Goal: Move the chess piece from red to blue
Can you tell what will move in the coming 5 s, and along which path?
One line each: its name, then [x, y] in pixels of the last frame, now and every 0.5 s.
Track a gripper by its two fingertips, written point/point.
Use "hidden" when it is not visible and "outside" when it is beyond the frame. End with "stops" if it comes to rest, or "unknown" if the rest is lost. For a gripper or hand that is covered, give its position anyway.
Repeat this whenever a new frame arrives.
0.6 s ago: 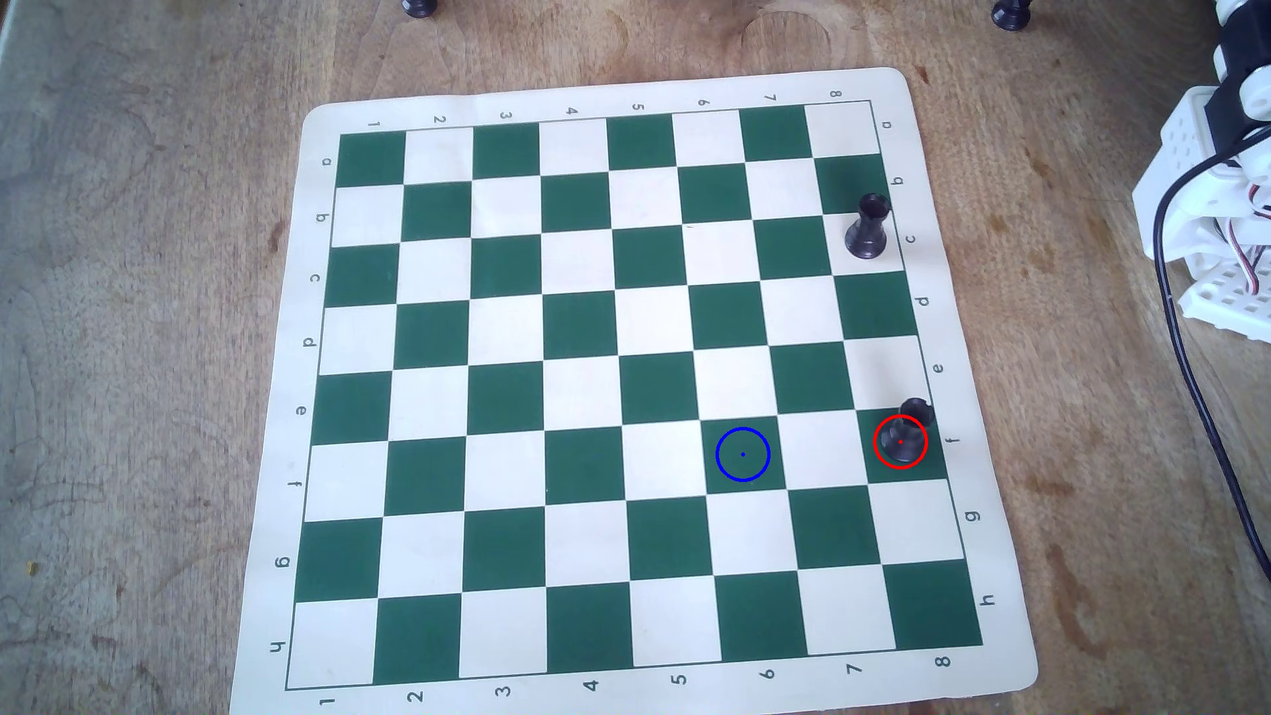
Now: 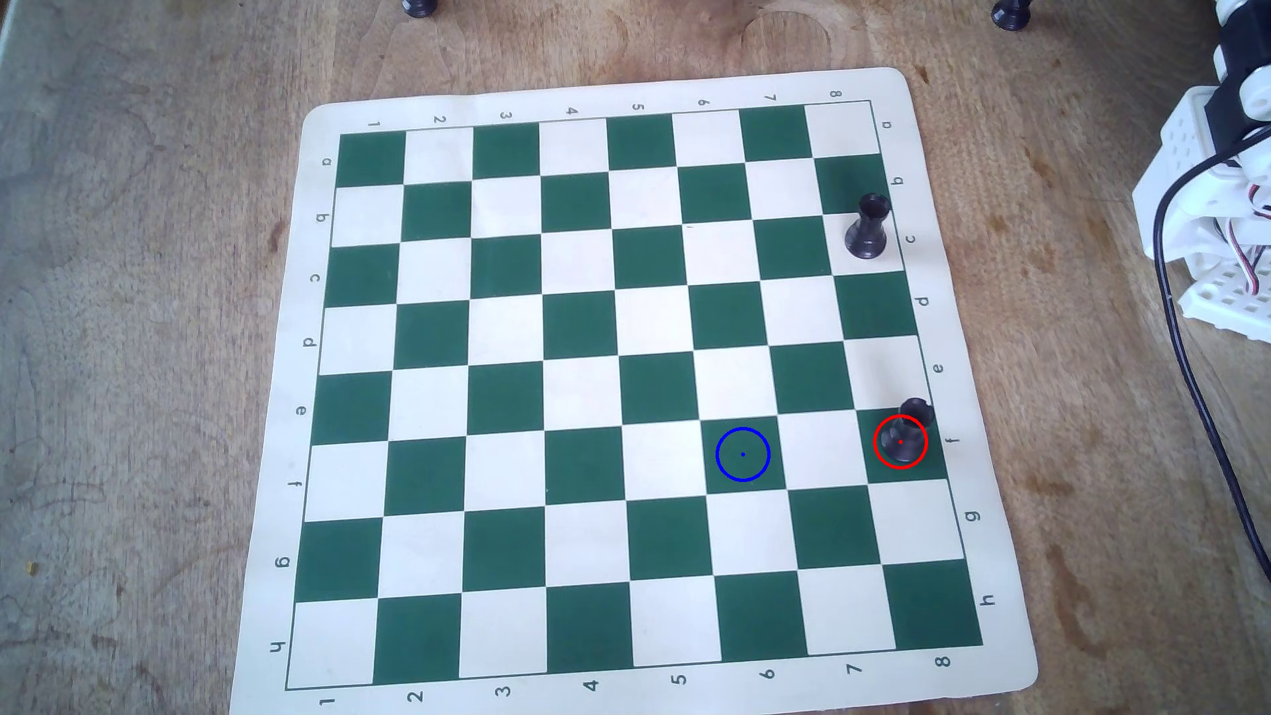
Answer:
gripper: outside outside outside outside outside [1006, 71]/[997, 11] [999, 230]/[979, 167] [955, 371]/[939, 316] [931, 431]/[914, 383] [911, 429]/[898, 391] [905, 444]/[891, 407]

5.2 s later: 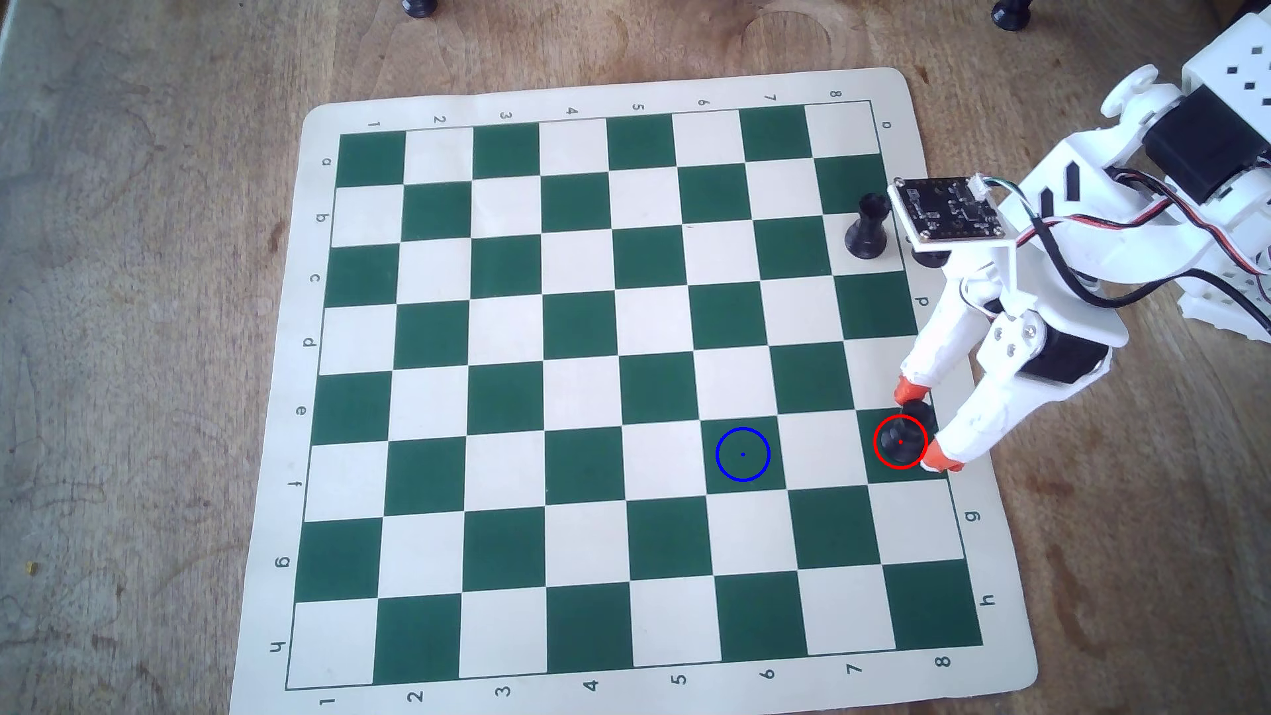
black chess rook: [906, 431] [906, 431] [906, 431] [902, 381] [803, 386] [749, 407] [746, 437] stops
gripper: [903, 444]/[891, 411] [904, 443]/[897, 424] [905, 443]/[899, 428] [901, 390]/[896, 375] [778, 372]/[777, 356] [745, 431]/[743, 414] [732, 452]/[730, 436] [730, 453]/[728, 437] [723, 453]/[721, 437] [717, 455]/[714, 420] [736, 411]/[733, 370]

